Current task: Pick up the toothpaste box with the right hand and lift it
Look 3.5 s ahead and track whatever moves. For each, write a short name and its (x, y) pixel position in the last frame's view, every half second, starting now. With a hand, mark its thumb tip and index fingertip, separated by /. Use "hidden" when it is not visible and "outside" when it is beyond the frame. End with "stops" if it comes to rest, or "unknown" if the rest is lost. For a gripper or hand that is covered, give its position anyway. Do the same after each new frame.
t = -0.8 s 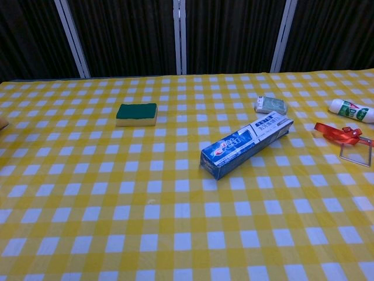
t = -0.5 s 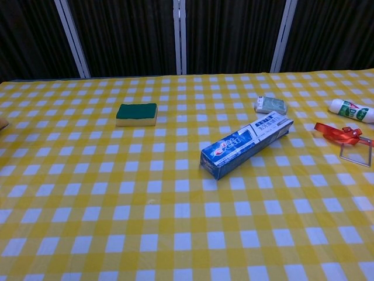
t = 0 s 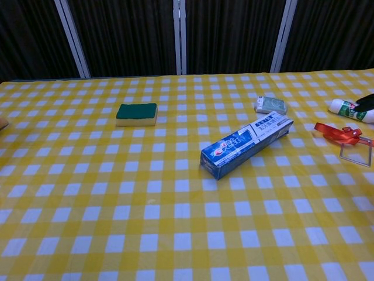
blue Crest toothpaste box: (247, 145) (247, 145) (247, 145) (244, 132) (231, 78) (246, 30) (262, 25) (269, 66)
blue and white toothpaste tube: hidden hidden hidden hidden hidden (288, 136) (282, 234) (187, 210)
five-fingered robot hand: (373, 157)/(355, 109) (285, 162)/(234, 117) (272, 161)/(226, 126) (255, 145)/(227, 117) (235, 91)/(227, 56) (243, 25)/(240, 7) (253, 6)/(247, 0) (271, 83)/(258, 47)

